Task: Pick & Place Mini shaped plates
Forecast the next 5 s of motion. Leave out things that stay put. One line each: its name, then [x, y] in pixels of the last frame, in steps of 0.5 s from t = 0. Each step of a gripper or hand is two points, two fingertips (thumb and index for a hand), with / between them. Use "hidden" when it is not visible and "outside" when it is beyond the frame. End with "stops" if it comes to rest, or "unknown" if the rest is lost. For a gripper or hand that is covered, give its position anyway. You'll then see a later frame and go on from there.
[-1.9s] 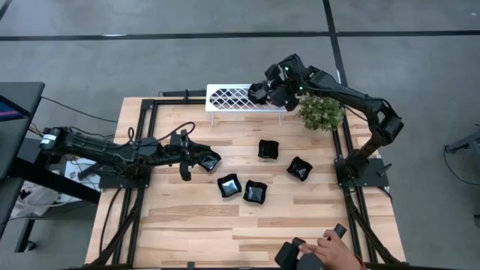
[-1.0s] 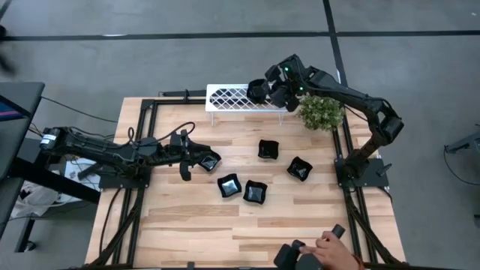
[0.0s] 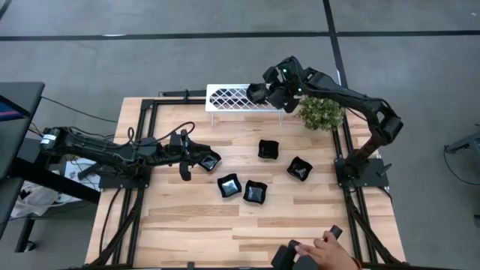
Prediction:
operator's hand: [306, 257]/[295, 248] [306, 257]/[297, 247] [304, 262]/[297, 254] [306, 246]/[306, 235] [301, 261]/[295, 251] outside outside outside outside [311, 256]/[313, 245] outside
robot's right gripper: [266, 95]/[265, 93] [266, 88]/[264, 85] [252, 83]/[251, 79] [254, 61]/[255, 58] [255, 88]/[255, 85] [247, 97]/[247, 94] [242, 103]/[243, 100] [246, 101]/[247, 99] [259, 81]/[261, 78] [276, 71]/[278, 69] [273, 74]/[273, 74]

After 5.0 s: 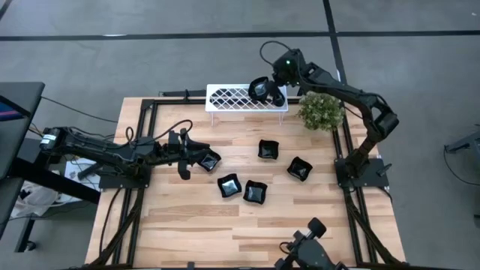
operator's hand: outside outside outside outside outside outside outside outside outside [303, 252]/[309, 240] [295, 256]/[293, 247]
robot's right gripper: [273, 74]/[273, 74] [273, 78]/[273, 78] [269, 79]/[269, 79] [263, 79]/[263, 79] [255, 79]/[255, 79] [245, 90]/[245, 90] [246, 105]/[246, 105] [252, 101]/[252, 101] [254, 81]/[254, 81] [266, 66]/[266, 66] [262, 70]/[262, 70]

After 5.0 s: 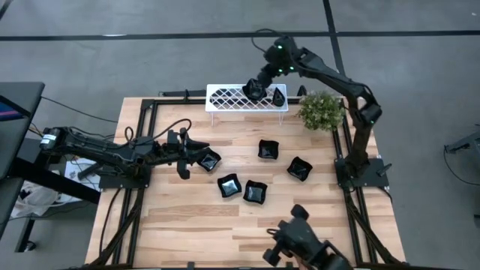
robot's right gripper: [262, 70]/[262, 70] [252, 76]/[252, 76] [248, 78]/[248, 78] [255, 72]/[255, 72] [251, 81]/[251, 81] [244, 81]/[244, 81] [244, 86]/[244, 86] [250, 99]/[250, 99] [250, 105]/[250, 105] [249, 111]/[249, 111] [261, 99]/[261, 99]

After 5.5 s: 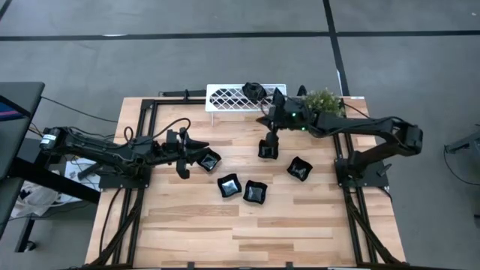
operator's hand: outside outside outside outside outside outside outside outside outside [291, 260]/[309, 238] [296, 243]/[307, 225]
robot's right gripper: [256, 120]/[256, 120] [250, 116]/[250, 116] [249, 100]/[249, 100] [250, 100]/[250, 100] [256, 98]/[256, 98] [254, 87]/[254, 87] [251, 92]/[251, 92] [255, 95]/[255, 95] [257, 80]/[257, 80] [272, 50]/[272, 50] [270, 50]/[270, 50]

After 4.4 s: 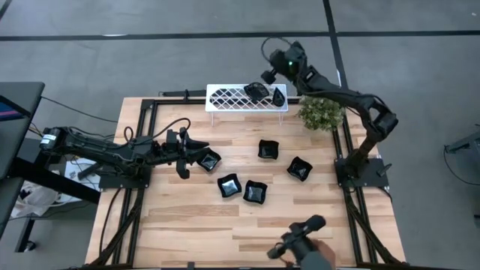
operator's hand: [290, 263]/[309, 241] [295, 247]/[307, 228] [294, 240]/[302, 223] [292, 243]/[300, 226] [291, 246]/[301, 230] [291, 248]/[301, 233] [292, 255]/[302, 240] outside outside outside outside
robot's right gripper: [269, 56]/[269, 56] [271, 48]/[271, 48] [266, 52]/[266, 52] [263, 56]/[263, 56] [264, 58]/[264, 58] [264, 58]/[264, 58] [266, 53]/[266, 53] [265, 63]/[265, 63] [275, 109]/[275, 109] [267, 133]/[267, 133] [269, 152]/[269, 152]

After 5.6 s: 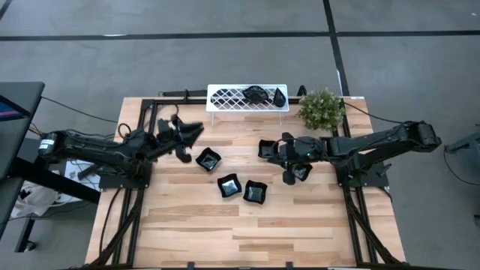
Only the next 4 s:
robot's left gripper: [203, 124]/[204, 128] [209, 134]/[211, 138] [208, 156]/[210, 163] [205, 161]/[206, 170] [202, 161]/[202, 170] stops

